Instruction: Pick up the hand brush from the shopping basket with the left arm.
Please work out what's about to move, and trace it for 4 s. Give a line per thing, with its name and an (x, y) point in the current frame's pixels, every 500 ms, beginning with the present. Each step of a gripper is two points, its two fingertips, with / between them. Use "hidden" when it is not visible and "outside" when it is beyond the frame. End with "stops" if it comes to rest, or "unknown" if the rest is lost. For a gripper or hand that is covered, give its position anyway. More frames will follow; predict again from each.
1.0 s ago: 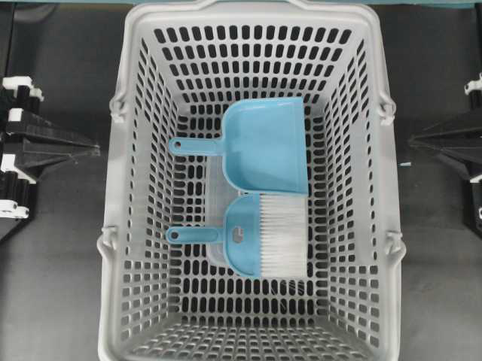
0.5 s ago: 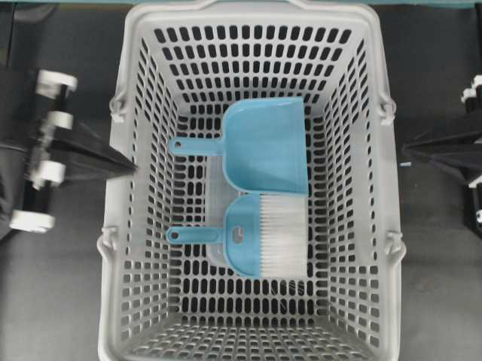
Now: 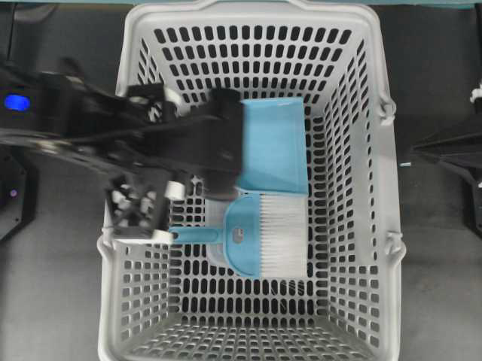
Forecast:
blue hand brush with white bristles: (250, 235) (250, 235) (250, 236) (251, 237) (252, 238) (251, 227) (252, 206) (261, 192) (270, 190)
robot's left gripper: (188, 184)/(188, 190) (198, 203)/(194, 239) (202, 209)/(197, 266) (193, 212)/(189, 265) (198, 228)/(196, 249) (210, 221)/(207, 243) (224, 186)/(222, 212) (231, 168)/(227, 196) (240, 165)/(236, 194)

